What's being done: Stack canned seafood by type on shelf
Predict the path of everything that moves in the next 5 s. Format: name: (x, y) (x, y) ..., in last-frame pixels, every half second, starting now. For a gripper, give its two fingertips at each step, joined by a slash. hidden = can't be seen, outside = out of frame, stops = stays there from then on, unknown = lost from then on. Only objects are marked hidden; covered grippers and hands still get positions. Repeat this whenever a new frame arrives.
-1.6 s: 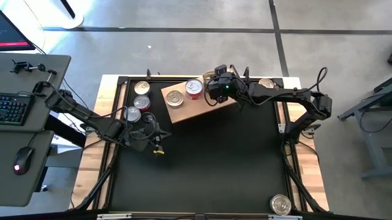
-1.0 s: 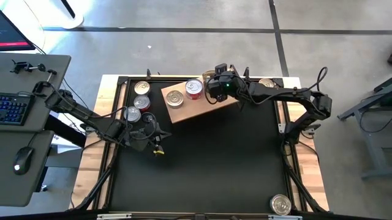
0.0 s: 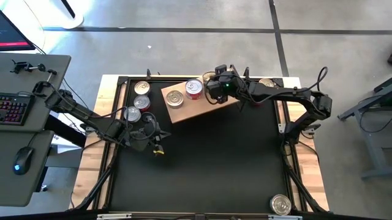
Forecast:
left gripper: (171, 134)/(170, 133) (171, 134)/(170, 133) (171, 134)/(170, 133) (171, 134)/(170, 133) (171, 134)/(170, 133) (171, 136)/(170, 135) (163, 130)/(162, 125) (146, 120)/(146, 107) (135, 124)/(138, 106) (131, 124)/(136, 107) (131, 126)/(137, 110)
right gripper: (209, 89)/(213, 74) (210, 89)/(213, 74) (210, 89)/(213, 74) (210, 90)/(214, 74) (211, 91)/(214, 74) (214, 94)/(219, 75) (220, 99)/(229, 81) (221, 99)/(233, 87) (216, 99)/(227, 90) (216, 102)/(225, 95) (217, 104)/(225, 98)

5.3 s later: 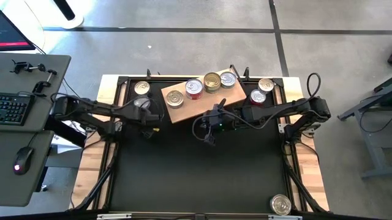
silver can: hidden hidden (162, 177) (186, 171) (200, 163) (202, 161) (201, 161) (201, 161) (200, 162) (198, 164) (198, 167)
left gripper: (131, 126)/(138, 112) (133, 150)/(144, 139) (152, 177)/(163, 166) (183, 178)/(191, 164) (197, 171)/(203, 156) (197, 171)/(204, 152) (191, 170)/(197, 153) (192, 169)/(198, 154) (193, 169)/(199, 154) (193, 170)/(199, 155) (191, 166)/(197, 153)
right gripper: (217, 105)/(225, 99) (217, 107)/(225, 100) (229, 123)/(233, 113) (250, 139)/(254, 130) (251, 141)/(257, 132) (236, 140)/(241, 131) (230, 140)/(236, 130) (229, 141)/(235, 131) (228, 141)/(234, 132) (227, 140)/(233, 131) (221, 136)/(228, 127)

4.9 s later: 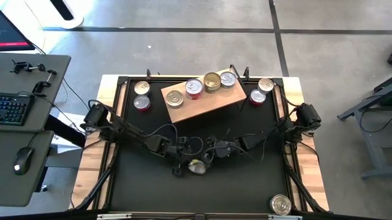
silver can: (197, 166) (203, 171) (203, 171) (203, 171) (203, 171) (203, 171) (203, 171) (202, 172) (201, 173) (198, 173) (194, 173)
left gripper: (192, 169)/(198, 156) (188, 155)/(192, 142) (187, 163)/(192, 150) (191, 167)/(197, 154) (192, 172)/(199, 158) (192, 175)/(199, 161) (192, 176)/(199, 161) (193, 176)/(199, 162) (192, 176)/(199, 162) (193, 174)/(200, 161) (187, 163)/(192, 150)
right gripper: (223, 137)/(230, 128) (214, 131)/(221, 120) (224, 145)/(228, 135) (228, 152)/(231, 142) (226, 152)/(229, 143) (225, 153)/(228, 143) (224, 153)/(227, 144) (223, 154)/(226, 144) (221, 155)/(225, 145) (219, 151)/(224, 142) (216, 143)/(223, 134)

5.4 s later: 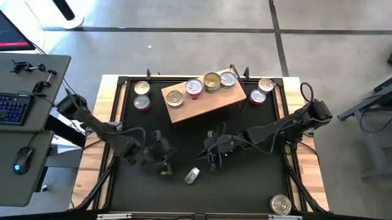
silver can: (192, 175) (191, 178) (191, 178) (192, 177) (188, 178) (187, 158) (212, 120) hidden (228, 77) stops
left gripper: (171, 158)/(176, 149) (171, 158)/(171, 156) (173, 159)/(172, 158) (173, 158)/(172, 156) (172, 158)/(171, 156) (156, 132)/(155, 131) (156, 123)/(156, 122) (175, 132)/(174, 131) (185, 141)/(184, 140) stops
right gripper: (217, 132)/(224, 122) (200, 173)/(189, 164) (197, 178)/(187, 170) (196, 179)/(187, 173) (192, 180)/(184, 174) (192, 161)/(183, 154) (216, 123)/(209, 115) (234, 94)/(232, 82) (231, 86)/(230, 71) (228, 84)/(229, 69) (227, 83)/(228, 68)

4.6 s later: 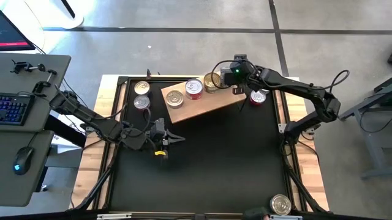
right gripper: (228, 84)/(228, 68) (227, 83)/(228, 68) (227, 82)/(228, 67) (226, 82)/(228, 67) (227, 82)/(228, 67) (227, 82)/(228, 66) (227, 83)/(229, 66) (228, 85)/(230, 65) (229, 85)/(233, 66) (234, 85)/(239, 67) (247, 95)/(253, 79)

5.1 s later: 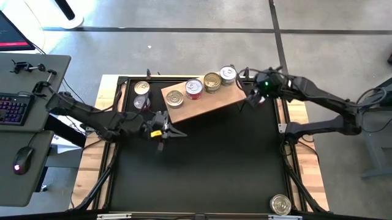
red can with silver lid: (258, 97) (258, 97) (258, 97) (258, 97) (256, 103) (253, 113) (245, 126) (238, 132) (235, 130) (229, 134) (221, 144)
left gripper: (187, 136)/(187, 135) (188, 130)/(188, 129) (189, 126)/(189, 125) (189, 126)/(189, 125) (189, 128)/(188, 127) (188, 132)/(188, 131) (184, 141)/(184, 139) (174, 157)/(174, 155) (174, 154)/(174, 153) (182, 151)/(182, 149) (191, 156)/(191, 155)
right gripper: (251, 98)/(257, 82) (252, 102)/(259, 86) (253, 105)/(262, 89) (253, 105)/(262, 90) (252, 110)/(260, 96) (249, 120)/(256, 106) (243, 134)/(248, 119) (235, 140)/(241, 124) (232, 138)/(238, 123) (227, 142)/(232, 127) (220, 152)/(222, 137)

